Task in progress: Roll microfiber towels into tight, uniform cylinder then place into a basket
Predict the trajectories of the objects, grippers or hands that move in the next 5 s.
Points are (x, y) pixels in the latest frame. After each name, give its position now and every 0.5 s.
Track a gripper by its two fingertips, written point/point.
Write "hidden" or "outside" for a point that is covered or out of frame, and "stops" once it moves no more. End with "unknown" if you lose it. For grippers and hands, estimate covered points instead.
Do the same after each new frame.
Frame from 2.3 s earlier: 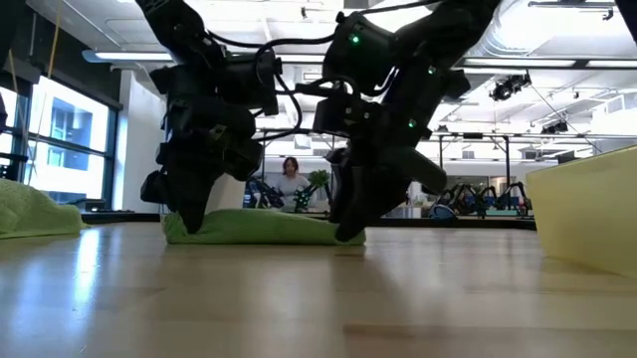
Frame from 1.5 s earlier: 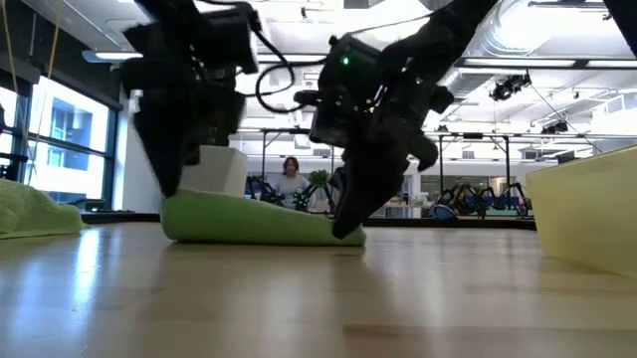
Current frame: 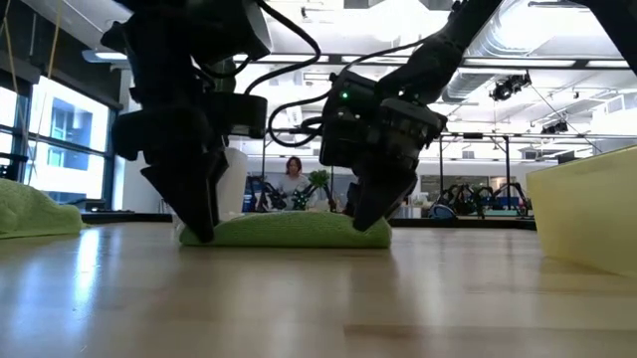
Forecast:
green microfiber towel: (286, 230) (288, 226) (284, 223) (282, 222) (297, 221) (303, 224) (303, 228) (302, 227) (318, 220) (323, 221) (329, 225)
robot's left gripper: (196, 236)/(188, 238) (199, 235)/(198, 235) (187, 220)/(187, 219) (203, 222)/(203, 221) (233, 220)/(233, 219) (238, 219)/(238, 218) (240, 216)/(240, 216) (236, 211)/(240, 203) (262, 151)/(260, 148) (288, 180)/(286, 186) (276, 220)/(275, 225)
robot's right gripper: (364, 236)/(363, 241) (370, 206)/(359, 209) (377, 203)/(362, 198) (398, 136)/(385, 135) (393, 126)/(381, 124) (372, 203)/(356, 191) (378, 245)/(361, 230) (374, 244)/(373, 243) (387, 234)/(387, 234) stops

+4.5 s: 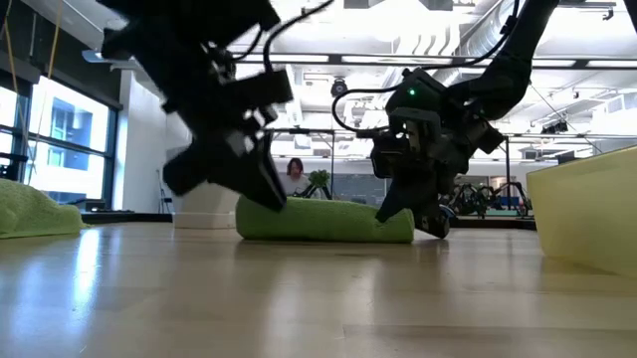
green microfiber towel: (323, 221) (329, 225) (330, 225) (330, 225) (331, 226) (335, 223) (335, 223) (330, 226) (322, 228) (323, 224) (375, 177)
robot's left gripper: (288, 180)/(286, 186) (276, 220)/(275, 225) (273, 179)/(271, 181) (280, 181)/(277, 188) (275, 221)/(274, 224) (269, 229)/(271, 228) (269, 229)/(273, 227) (269, 230)/(273, 227) (266, 230)/(269, 225) (270, 202)/(273, 195) (251, 184)/(254, 182)
robot's right gripper: (387, 230)/(387, 230) (387, 234)/(387, 234) (395, 240)/(395, 241) (396, 241)/(396, 242) (394, 240)/(394, 241) (382, 156)/(372, 164) (359, 201)/(349, 193) (337, 245)/(327, 229) (338, 244)/(332, 231) (340, 248)/(339, 247) (373, 206)/(373, 206)

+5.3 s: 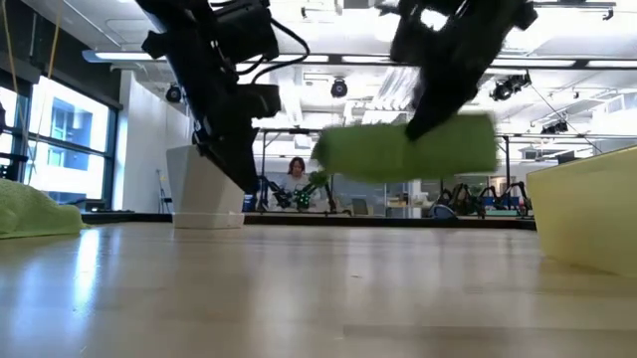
green microfiber towel: (406, 148) (532, 82) (622, 124) hidden hidden hidden hidden hidden hidden hidden hidden
green microfiber towel: (22, 212) (22, 212) (22, 212) (22, 212) (22, 212) (22, 212) (22, 212) (24, 215) (80, 218) (197, 220) (257, 220)
robot's left gripper: (253, 175)/(257, 174) (252, 170)/(256, 169) (247, 163)/(252, 160) (240, 159)/(247, 155) (241, 159)/(247, 155) (231, 124)/(235, 117) (36, 108)/(35, 115) outside (66, 210)/(74, 216) (321, 148)/(329, 134) (277, 94)/(280, 76)
robot's right gripper: (407, 140)/(407, 140) (523, 68)/(523, 68) outside outside outside outside (514, 75)/(508, 77) (473, 102)/(472, 97) (461, 110)/(461, 103) (445, 114)/(449, 108) (374, 126)/(392, 127)

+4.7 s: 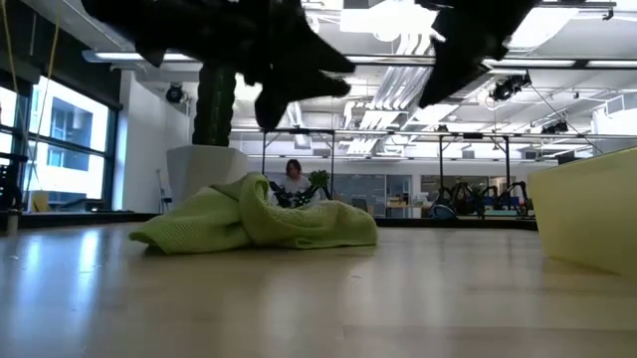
green microfiber towel: (257, 220) (257, 220) (260, 219) (263, 218) (267, 217) (267, 217) (267, 217) (275, 214) (310, 208) (362, 195) (434, 178)
robot's left gripper: (353, 66)/(357, 47) (204, 140)/(206, 126) (171, 226)/(172, 226) (193, 218)/(192, 223) (193, 218)/(192, 223) (196, 216)/(196, 221) (199, 215)/(198, 220) (201, 214)/(201, 219) (260, 151)/(262, 151) (347, 56)/(347, 48) outside
robot's right gripper: (421, 107)/(431, 104) (356, 184)/(374, 182) (331, 225)/(348, 221) (333, 187)/(345, 184) (314, 188)/(318, 183) (312, 218)/(317, 209) (309, 226)/(311, 221) (329, 205)/(329, 205) (375, 163)/(375, 163) (433, 117)/(433, 117) (448, 45)/(448, 45)

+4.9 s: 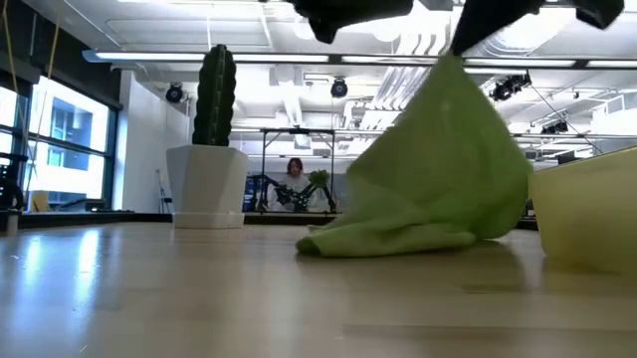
green microfiber towel: (435, 181) (428, 164) (424, 164) (420, 163) (419, 155) (408, 151) (408, 158) (376, 151) (336, 141) (318, 130) (306, 119)
robot's left gripper: outside outside (401, 24)/(402, 10) (401, 5)/outside outside (383, 35)/(380, 19) (381, 132)/(382, 124) (381, 124)/(381, 124) (299, 81)/(299, 80) (239, 30)/(239, 30) (243, 21)/(243, 21)
robot's right gripper: (451, 57)/(451, 57) (415, 19)/(415, 19) (406, 3)/(406, 3) (419, 2)/(419, 2) outside outside outside outside (414, 6)/(414, 6) (391, 54)/(391, 54) (372, 43)/(372, 43)

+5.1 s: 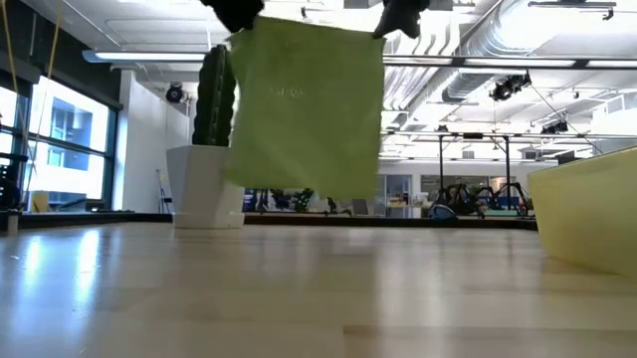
green microfiber towel: (306, 108) (318, 182) (332, 201) (327, 204) (326, 216) (326, 220) (322, 221) (318, 222) stops
robot's left gripper: (250, 12)/(250, 12) (244, 133)/(244, 133) (224, 129)/(224, 129) (248, 146)/(248, 146) (256, 174)/(256, 174) (267, 176)/(267, 176) (274, 177)/(274, 177) (272, 180)/(272, 180) (272, 180)/(272, 180) (272, 180)/(272, 180) (271, 175)/(271, 175)
robot's right gripper: (374, 35)/(374, 35) (426, 135)/(426, 135) (454, 152)/(454, 152) (419, 165)/(419, 165) (411, 197)/(411, 197) (408, 204)/(408, 204) (409, 205)/(407, 200) (405, 206)/(404, 201) (404, 226)/(403, 224) (409, 227)/(409, 227) (409, 219)/(409, 219)

